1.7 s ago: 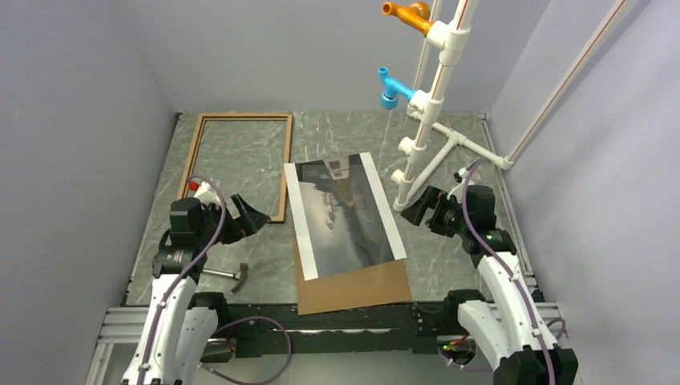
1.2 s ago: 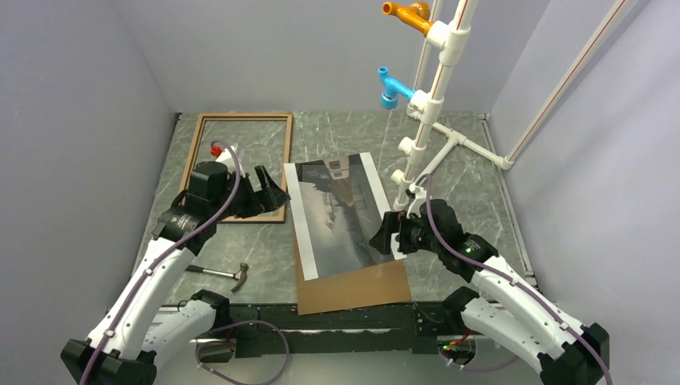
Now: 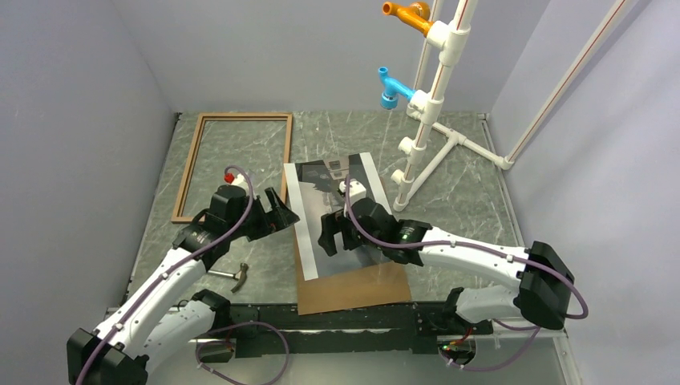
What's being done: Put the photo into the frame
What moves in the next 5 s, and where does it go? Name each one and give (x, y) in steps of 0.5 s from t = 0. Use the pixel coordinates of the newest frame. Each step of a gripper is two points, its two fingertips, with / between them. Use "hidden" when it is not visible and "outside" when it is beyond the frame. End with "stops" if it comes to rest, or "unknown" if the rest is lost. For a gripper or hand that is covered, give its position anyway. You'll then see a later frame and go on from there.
white pipe stand with orange and blue taps: (432, 108) (432, 108) (433, 109) (438, 111) (446, 115) (444, 114) (441, 113) stops
robot's left gripper: (274, 227)/(298, 217) (280, 229)/(303, 219) (281, 229)/(304, 219) (281, 229)/(304, 219) (281, 230)/(304, 220) (281, 232)/(304, 222) (270, 239)/(295, 228) (265, 246)/(292, 237) (262, 237)/(290, 229) (270, 215)/(297, 212) (269, 209)/(289, 208)
robot's right gripper: (320, 241)/(346, 228) (308, 211)/(338, 201) (340, 163)/(370, 161) (353, 175)/(382, 173) (359, 177)/(389, 176) (358, 185)/(388, 181) (342, 200)/(369, 194) (336, 224)/(362, 218) (334, 228)/(360, 223) (336, 233)/(361, 228) (337, 233)/(362, 228)

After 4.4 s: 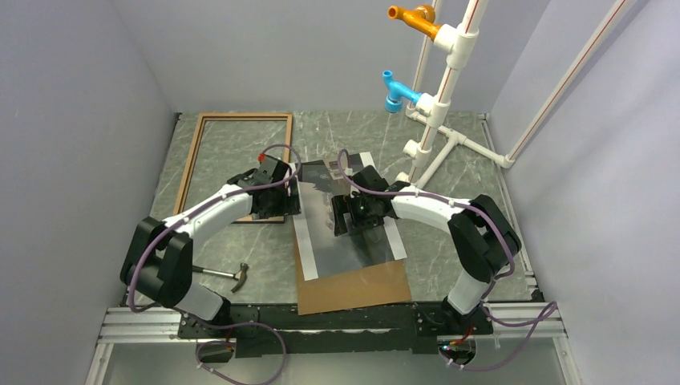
wooden picture frame: (237, 165) (237, 165) (237, 165) (220, 164) (227, 175) (231, 182) stops
robot's left gripper: (269, 216)/(296, 212) (269, 207)/(290, 205) (275, 213)/(284, 213) (267, 209)/(268, 209) (273, 220)/(274, 220) (283, 232)/(288, 231) (281, 234)/(307, 231) (291, 250)/(316, 245) (299, 263)/(321, 257) (305, 266)/(327, 260) (305, 266)/(327, 260)
robot's right gripper: (336, 233)/(361, 228) (337, 234)/(362, 228) (337, 233)/(362, 228) (338, 233)/(364, 227) (338, 233)/(364, 227) (342, 236)/(368, 229) (349, 242)/(375, 236) (368, 248)/(397, 244) (391, 249)/(420, 255) (396, 250)/(423, 261) (391, 249)/(417, 260)

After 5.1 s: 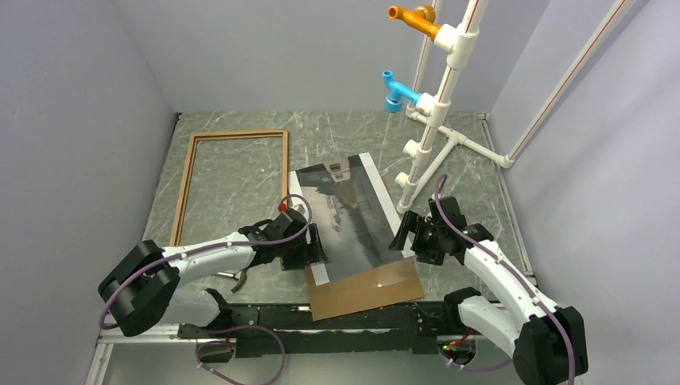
clear plastic sheet: (348, 225) (345, 226) (343, 225) (342, 222) (340, 219) (336, 212) (330, 216) (324, 222) (327, 246) stops
robot's left gripper: (305, 266)/(327, 260) (293, 267)/(315, 261) (292, 268)/(314, 261) (294, 266)/(316, 259) (287, 259)/(309, 251) (268, 254)/(291, 244) (252, 255)/(275, 244) (244, 258)/(266, 245) (254, 260)/(277, 248) (257, 280)/(281, 269) (264, 279)/(284, 266)
robot's right gripper: (390, 247)/(416, 258) (383, 251)/(400, 261) (379, 250)/(388, 256) (384, 244)/(384, 245) (381, 239)/(381, 239) (377, 211)/(377, 212) (362, 200)/(362, 200) (352, 221)/(352, 222) (366, 273)/(366, 273) (360, 272)/(377, 276) (363, 259)/(387, 261)

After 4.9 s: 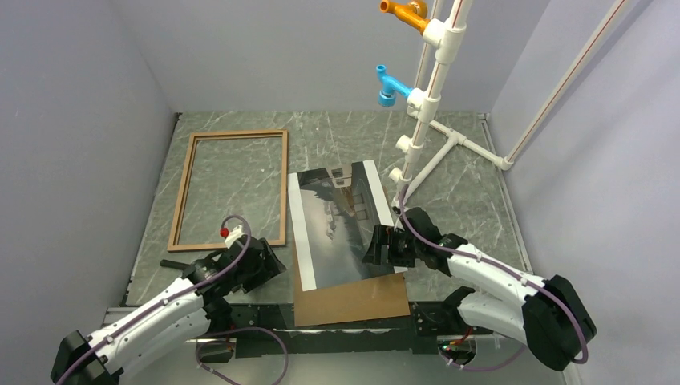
clear plastic sheet: (327, 246) (324, 244) (323, 243) (321, 242) (320, 241) (317, 233) (312, 224) (316, 225) (320, 229) (322, 233) (333, 231)
robot's left gripper: (264, 280)/(284, 267) (268, 271)/(284, 258) (267, 266)/(282, 255) (275, 258)/(283, 252) (276, 248)/(276, 248) (271, 238)/(271, 238) (274, 235)/(274, 235) (281, 236)/(281, 236) (278, 239)/(278, 239) (272, 241)/(277, 240) (250, 250)/(272, 238)
robot's right gripper: (364, 260)/(387, 262) (354, 252)/(375, 255) (351, 252)/(371, 257) (350, 257)/(368, 262) (353, 254)/(372, 259) (364, 228)/(380, 232) (364, 228)/(370, 232) (367, 225)/(365, 228) (370, 226)/(367, 226) stops

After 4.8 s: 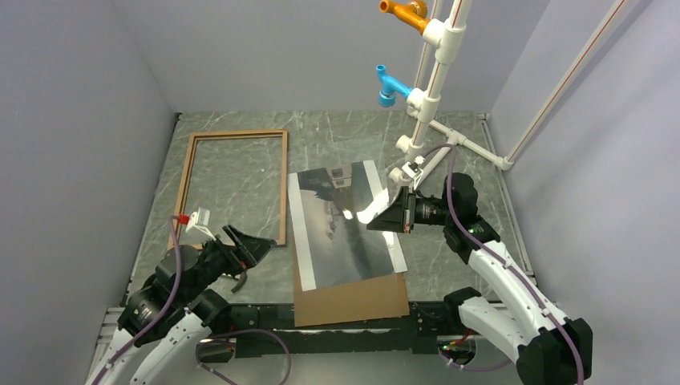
wooden picture frame: (234, 187) (234, 187) (234, 187) (234, 187) (234, 186) (240, 182) (255, 181) (272, 182) (291, 181) (313, 180) (317, 182)
clear plastic sheet: (331, 230) (338, 235) (344, 239) (345, 240) (346, 240) (348, 240) (353, 243) (363, 251) (374, 259) (383, 264) (381, 264)
robot's left gripper: (257, 247)/(274, 239) (246, 251)/(275, 240) (267, 244)/(288, 240) (279, 236)/(294, 235) (286, 232)/(286, 232) (283, 224)/(284, 224) (306, 226)/(306, 226) (317, 230)/(318, 230) (338, 231)/(339, 231) (364, 228)/(365, 228) (342, 228)/(366, 226)
robot's right gripper: (367, 224)/(368, 224) (376, 231)/(376, 231) (378, 235)/(378, 235) (378, 236)/(378, 236) (378, 237)/(378, 237) (381, 231)/(381, 231) (389, 232)/(389, 232) (401, 241)/(401, 241) (419, 250)/(419, 250) (431, 255)/(432, 255) (428, 258)/(428, 258)

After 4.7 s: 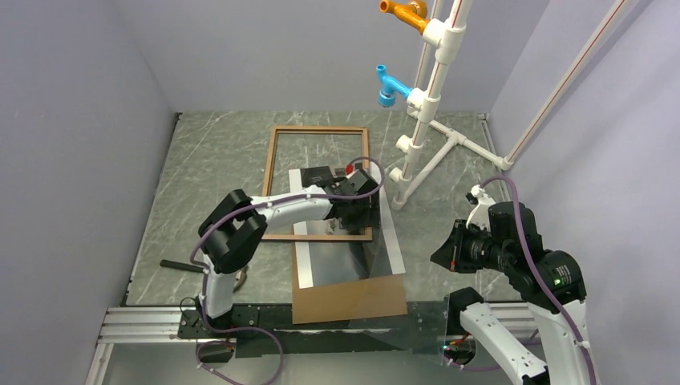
wooden picture frame: (317, 182) (317, 182) (317, 182) (317, 182) (316, 186) (318, 196) (334, 218) (336, 226) stops
clear plastic sheet: (384, 265) (378, 263) (372, 262) (366, 257) (362, 253) (359, 252) (356, 251) (354, 249) (352, 244) (348, 237) (338, 229)
robot's left gripper: (358, 228)/(379, 226) (309, 221)/(332, 216) (250, 231)/(273, 224) (252, 237)/(268, 232) (261, 236)/(265, 235) (266, 251)/(270, 250) (279, 278)/(283, 277) (281, 291)/(286, 290) (267, 286)/(294, 281) (265, 267)/(285, 261) (276, 259)/(279, 259)
robot's right gripper: (432, 257)/(432, 257) (423, 261)/(423, 261) (417, 261)/(417, 261) (403, 248)/(403, 248) (400, 246)/(400, 246) (395, 244)/(395, 244) (393, 246)/(393, 246) (392, 247)/(392, 247) (391, 246)/(391, 246) (388, 239)/(388, 239) (378, 219)/(378, 219)

